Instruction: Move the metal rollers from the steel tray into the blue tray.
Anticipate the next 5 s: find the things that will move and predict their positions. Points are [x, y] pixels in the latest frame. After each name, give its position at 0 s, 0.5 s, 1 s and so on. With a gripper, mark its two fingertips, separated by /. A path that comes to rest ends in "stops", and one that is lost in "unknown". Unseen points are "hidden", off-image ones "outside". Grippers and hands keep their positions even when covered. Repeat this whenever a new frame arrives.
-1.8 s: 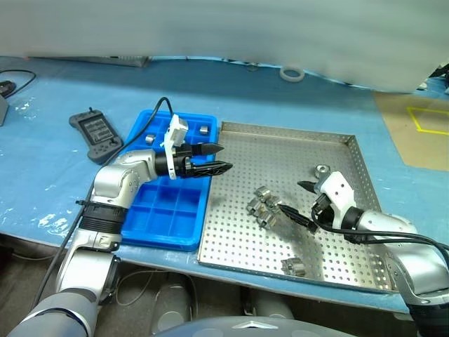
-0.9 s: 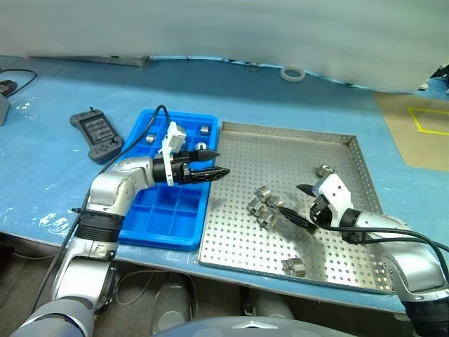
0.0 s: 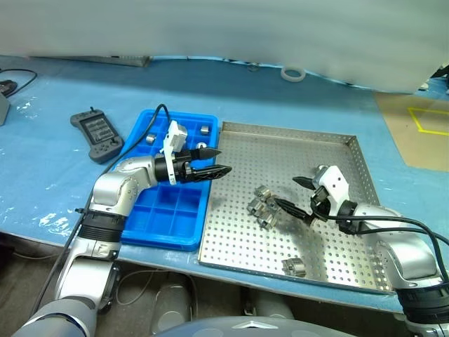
metal roller: [263, 193] [263, 193] [262, 192] [262, 186] [264, 184] [265, 185] [265, 185] [264, 185] [260, 178] [256, 160] [250, 152]
metal roller: [274, 204] [275, 202] [276, 198] [275, 193] [277, 192] [279, 193] [278, 193] [277, 192] [274, 184] [271, 163] [267, 157]
left gripper: [222, 152]/[232, 168] [222, 152]/[232, 168] [222, 152]/[232, 168] [221, 151]/[232, 167] [221, 150]/[232, 167] [222, 150]/[232, 167] [222, 150]/[232, 167] [222, 150]/[232, 167] [225, 150]/[234, 165] [239, 147]/[245, 154] [252, 149]/[258, 158]
right gripper: [293, 178]/[274, 199] [288, 185]/[273, 202] [283, 194]/[275, 204] [282, 192]/[277, 200] [285, 192]/[279, 200] [292, 190]/[281, 202] [284, 183]/[272, 196] [280, 186]/[269, 196] [275, 177]/[265, 186] [268, 155]/[261, 167] [263, 148]/[258, 164]

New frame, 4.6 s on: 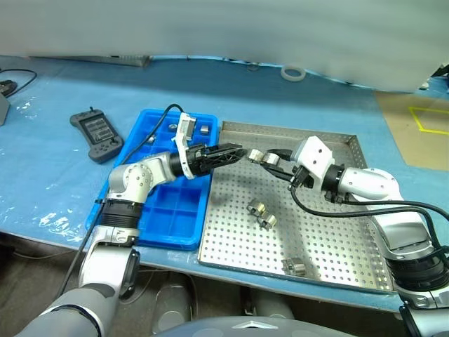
metal roller: [255, 156] [248, 152] [250, 152] [247, 154] [203, 152] [166, 158] [143, 160] [139, 161] [136, 163] [138, 168] [139, 172]
left gripper: [242, 146]/[248, 152] [254, 150]/[261, 159] [253, 147]/[259, 151] [250, 149]/[255, 152] [208, 148]/[213, 155] [171, 153]/[175, 164] [147, 155]/[154, 161] [142, 156]/[150, 161] [143, 151]/[151, 157] [151, 145]/[160, 151] [159, 139]/[168, 146]

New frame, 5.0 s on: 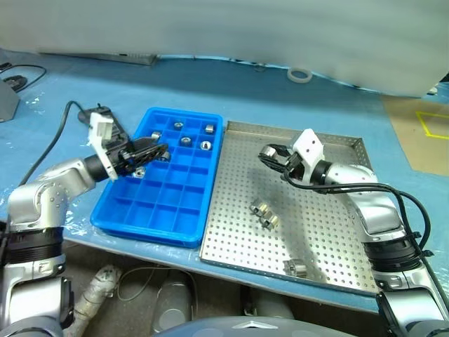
metal roller: [139, 172] hidden hidden [133, 169] [132, 170] [132, 170] hidden hidden [149, 165] stops
metal roller: [268, 152] [250, 150] [252, 151] [253, 152] [250, 155] [251, 154] [208, 126] [155, 159] [119, 193] [121, 191] [126, 196]
metal roller: [259, 208] [259, 208] [257, 208] [255, 207] [255, 207] [255, 207] [254, 208] [258, 209] [267, 211] [268, 211] [264, 210]
metal roller: [269, 221] [269, 221] [268, 220] [266, 220] [266, 220] [266, 220] [265, 220] [269, 221] [278, 225] [279, 225] [275, 223]
left gripper: [159, 139]/[168, 146] [229, 126]/[234, 128] [241, 140]/[247, 144] [255, 147]/[261, 152] [253, 151]/[259, 154] [255, 150]/[262, 154] [211, 123]/[217, 127] [157, 154]/[165, 160] [122, 189]/[131, 195] [124, 187]/[135, 193] [137, 183]/[154, 193]
right gripper: [267, 145]/[257, 157] [246, 140]/[239, 154] [247, 141]/[241, 157] [246, 143]/[246, 160] [242, 145]/[245, 164] [248, 133]/[244, 164] [256, 155]/[247, 178] [250, 154]/[242, 177] [236, 151]/[230, 173] [234, 152]/[228, 175] [240, 154]/[234, 175]

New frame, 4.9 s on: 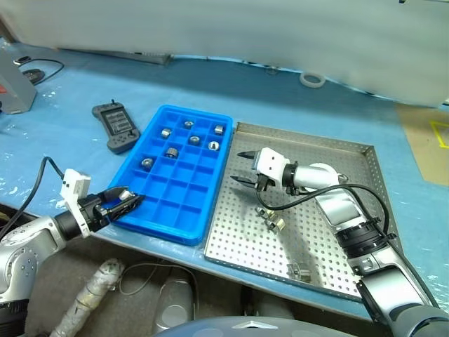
metal roller: [265, 211] [263, 210] [261, 209] [258, 209] [255, 206] [255, 206] [256, 207] [256, 207] [257, 208] [257, 204] [261, 184]
metal roller: [276, 223] [274, 223] [272, 222] [268, 221] [266, 219] [266, 219] [267, 220] [267, 220] [268, 219] [269, 214] [273, 193]
left gripper: [128, 187]/[145, 197] [173, 167]/[188, 177] [218, 146]/[231, 157] [258, 143]/[268, 159] [246, 154]/[255, 170] [238, 161]/[248, 175] [235, 161]/[246, 176] [233, 159]/[244, 173] [232, 159]/[243, 171] [232, 159]/[243, 171] [238, 156]/[248, 167]
right gripper: [236, 154]/[230, 176] [256, 151]/[248, 172] [276, 147]/[266, 168] [299, 164]/[290, 186] [287, 183]/[280, 206] [269, 188]/[262, 220] [277, 204]/[269, 234] [274, 205]/[265, 232] [269, 202]/[257, 228] [270, 204]/[260, 221] [276, 188]/[267, 200]

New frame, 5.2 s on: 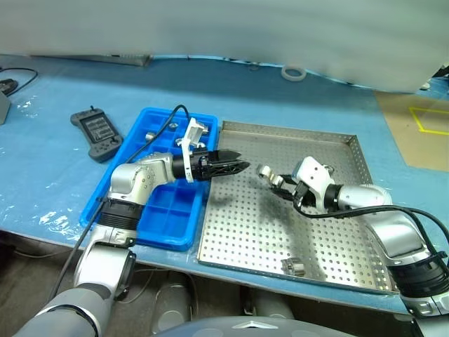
metal roller: [265, 172] [255, 150] [252, 150] [253, 144] [251, 144] [246, 143] [219, 140] [170, 135] [157, 169] [176, 159] [177, 166]
metal roller: [276, 181] [267, 160] [265, 159] [262, 153] [262, 153] [258, 153] [254, 153] [257, 157] [256, 160] stops
left gripper: [241, 154]/[250, 164] [255, 145]/[262, 151] [237, 130]/[246, 135] [253, 135]/[260, 138] [253, 133]/[260, 136] [248, 133]/[255, 137] [223, 131]/[229, 136] [174, 128]/[181, 136] [159, 164]/[166, 171] [178, 152]/[186, 160] [180, 160]/[187, 166]
right gripper: [279, 176]/[271, 189] [269, 154]/[259, 168] [267, 152]/[257, 166] [265, 147]/[253, 161] [264, 146]/[253, 161] [259, 145]/[249, 161] [254, 145]/[245, 161] [259, 150]/[250, 165] [257, 153]/[248, 167] stops

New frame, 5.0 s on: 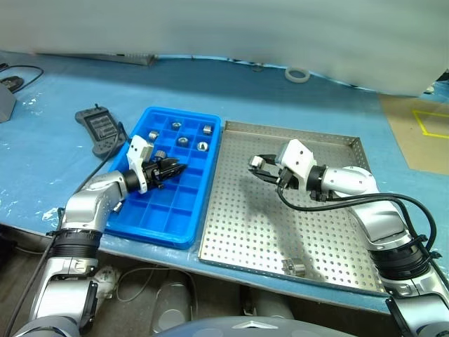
metal roller: [177, 166] [174, 172] [173, 173] hidden hidden hidden hidden hidden [171, 174] hidden hidden
metal roller: [257, 163] [257, 161] [255, 156] [255, 155] [256, 154] [256, 154] [252, 152] [222, 147] [187, 152] [195, 168] [195, 171]
left gripper: [180, 160]/[187, 166] [179, 161]/[190, 171] [231, 136]/[240, 144] [256, 146]/[263, 151] [260, 149]/[267, 153] [260, 149]/[266, 153] [255, 147]/[262, 151] [226, 143]/[231, 149] [191, 148]/[196, 156] [199, 164]/[205, 171] [199, 166]/[205, 173]
right gripper: [257, 155]/[248, 170] [258, 154]/[248, 168] [255, 149]/[246, 163] [255, 147]/[246, 162] [255, 146]/[247, 162] [254, 147]/[247, 162] [253, 146]/[246, 163] [256, 147]/[247, 166] [256, 150]/[247, 169] [254, 152]/[245, 171] [255, 154]/[247, 173]

